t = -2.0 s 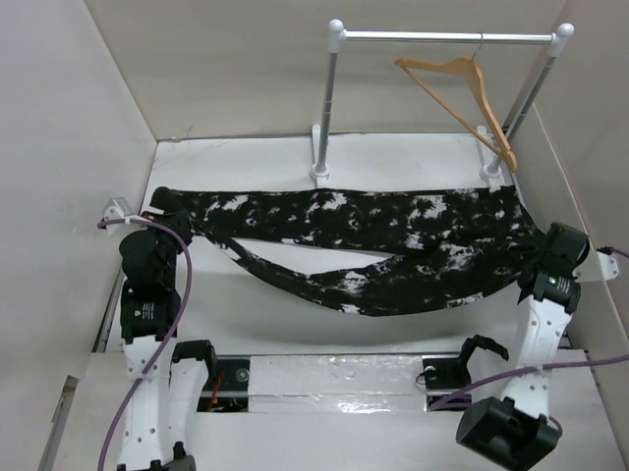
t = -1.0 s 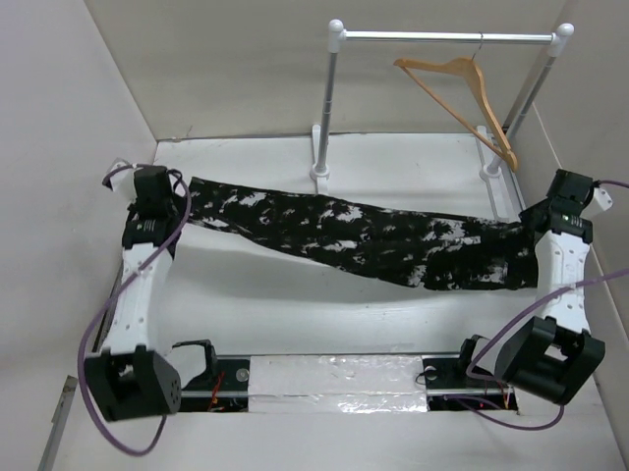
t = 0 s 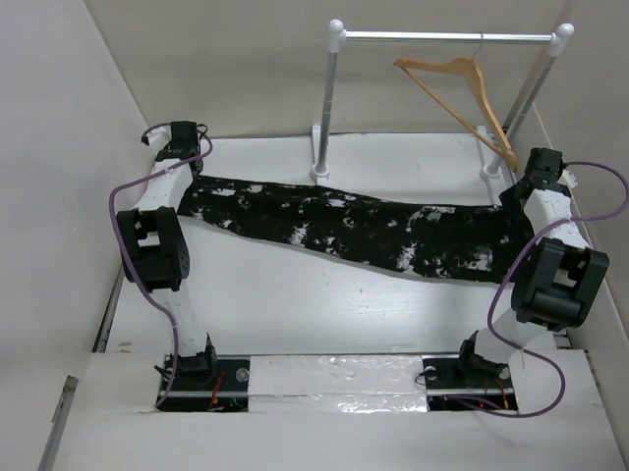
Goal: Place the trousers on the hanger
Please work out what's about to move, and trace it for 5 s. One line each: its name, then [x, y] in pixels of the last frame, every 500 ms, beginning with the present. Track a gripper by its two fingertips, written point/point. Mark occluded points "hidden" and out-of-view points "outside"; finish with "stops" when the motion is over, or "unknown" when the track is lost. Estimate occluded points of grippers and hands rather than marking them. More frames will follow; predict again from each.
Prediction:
black and white patterned trousers: [366, 230] [368, 216] [368, 217] [370, 217] [370, 218] [364, 223] [336, 242] [318, 253] [314, 254] [295, 256] [314, 232]
robot's left gripper: [180, 182]/[180, 182] [188, 161]/[197, 155] [176, 183]/[197, 167] [197, 212]/[215, 195] [205, 201]/[205, 201] [191, 214]/[191, 214] [169, 246]/[169, 246] [177, 235]/[188, 223] [278, 231]/[279, 231] [288, 267]/[288, 267] [306, 284]/[306, 284]
robot's right gripper: [510, 206]/[510, 207] [508, 199]/[509, 201] [513, 179]/[522, 196] [461, 234]/[477, 255] [448, 256]/[463, 277] [460, 260]/[463, 265] [468, 258]/[471, 263] [477, 259]/[489, 287] [488, 260]/[489, 262] [416, 240]/[419, 241] [448, 159]/[453, 160]

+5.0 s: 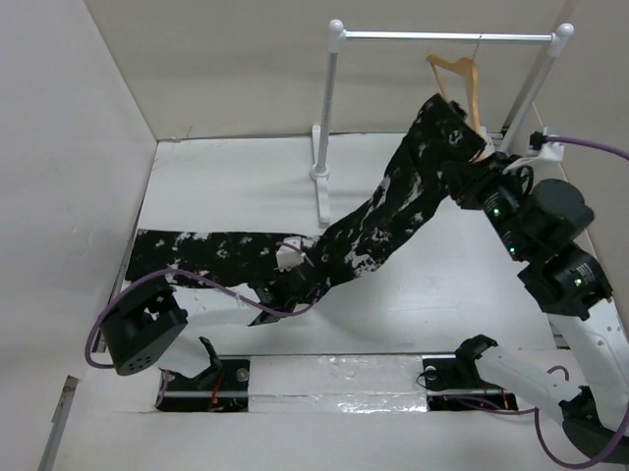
black and white patterned trousers: [314, 232] [335, 250] [334, 254] [328, 255] [303, 270] [280, 286] stops
robot's left gripper: [306, 284]/[306, 284] [343, 280]/[343, 280] [391, 294]/[391, 294] [355, 278]/[375, 278] [226, 230]/[237, 223] [187, 244]/[199, 235] [274, 254]/[295, 249] [322, 285]/[341, 285] [337, 286]/[339, 287] [332, 242]/[347, 245] [318, 246]/[330, 250]
robot's right gripper: [448, 159]/[453, 160] [453, 162]/[458, 163] [427, 164]/[432, 163] [389, 166]/[394, 164] [278, 199]/[282, 197] [212, 313]/[237, 292] [346, 256]/[360, 255] [371, 291]/[379, 293] [423, 201]/[423, 201] [471, 132]/[500, 142] [461, 144]/[469, 145]

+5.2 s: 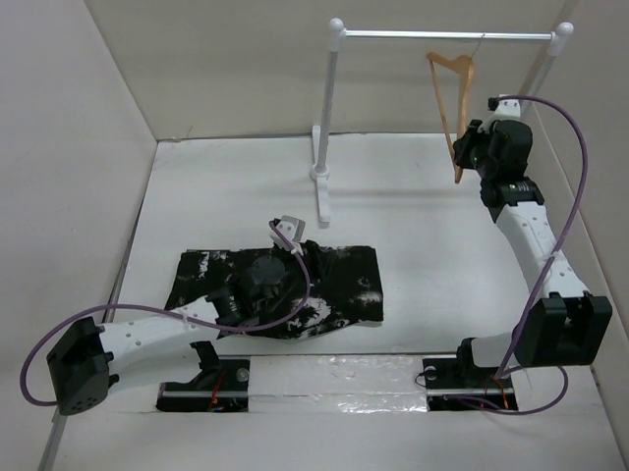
black and white patterned trousers: [278, 290] [278, 290] [278, 290] [278, 290] [278, 290] [278, 290] [278, 290] [278, 290] [278, 290] [279, 291] [291, 289]
wooden hanger: [453, 104] [460, 101] [440, 147] [400, 207] [389, 230] [391, 231] [401, 249] [387, 275] [380, 274] [376, 275] [362, 276]
robot's left gripper: [319, 245]/[332, 249] [319, 245]/[333, 249] [318, 245]/[334, 250] [347, 228]/[370, 235] [388, 210]/[415, 216] [396, 209]/[402, 210] [378, 231]/[379, 232] [377, 261]/[379, 261] [370, 264]/[371, 264] [367, 265]/[368, 265] [354, 265]/[355, 265]
robot's right gripper: [458, 142]/[462, 142] [469, 131]/[474, 132] [461, 171]/[465, 172] [410, 243]/[414, 243] [399, 261]/[403, 261] [398, 264]/[402, 264] [392, 265]/[419, 265] [395, 267]/[395, 267] [378, 268]/[388, 267] [369, 277]/[371, 277] [389, 265]/[389, 265]

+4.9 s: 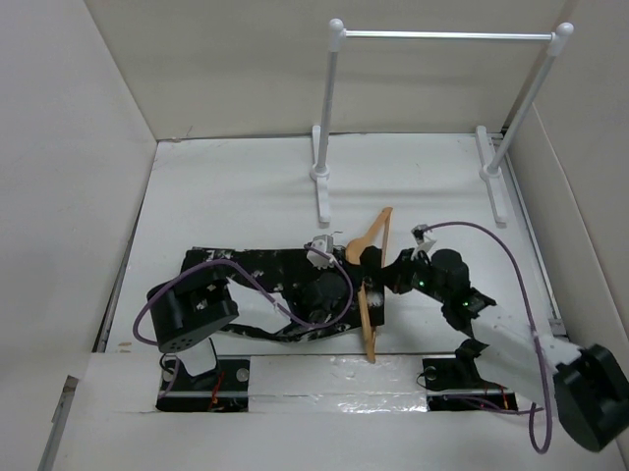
black and white patterned trousers: [282, 291] [314, 281] [329, 276] [329, 276] [336, 273] [342, 271] [345, 268] [349, 256] [358, 240] [448, 166] [442, 150]
wooden hanger: [369, 276] [346, 277] [328, 277] [323, 276] [336, 264] [343, 257] [341, 257] [345, 247] [366, 227] [440, 138] [443, 116]
robot's left gripper: [358, 265]/[359, 265] [335, 268]/[337, 268] [317, 268]/[319, 268] [319, 265]/[321, 265] [331, 248]/[334, 248] [335, 246]/[337, 246] [336, 245]/[338, 245] [338, 231]/[343, 231] [270, 187]/[293, 193] [266, 246]/[292, 247] [278, 244]/[304, 247]
robot's right gripper: [375, 270]/[375, 270] [412, 261]/[412, 261] [427, 254]/[427, 254] [421, 259]/[426, 260] [367, 263]/[385, 258] [322, 292]/[337, 286] [308, 290]/[322, 284] [314, 277]/[319, 275] [333, 248]/[337, 248] [396, 152]/[400, 154] [413, 128]/[416, 132]

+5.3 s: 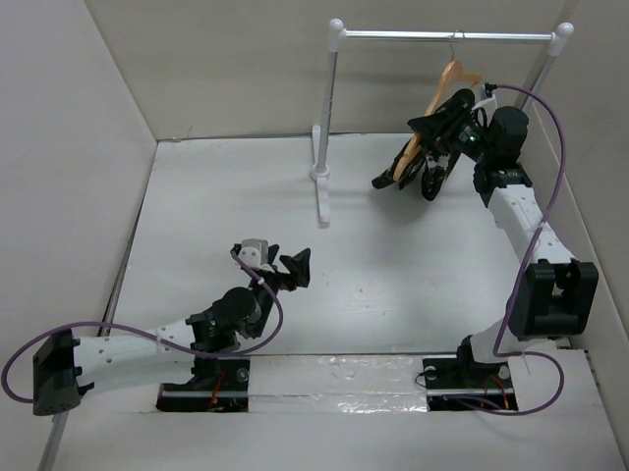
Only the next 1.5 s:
black and white patterned trousers: [430, 146] [448, 142] [464, 140] [464, 141]
wooden hanger: [438, 111] [456, 105] [471, 105] [473, 111]
robot's right gripper: [411, 120]/[414, 124] [437, 106]/[439, 110] [447, 119]/[448, 122] [471, 107]/[478, 122]

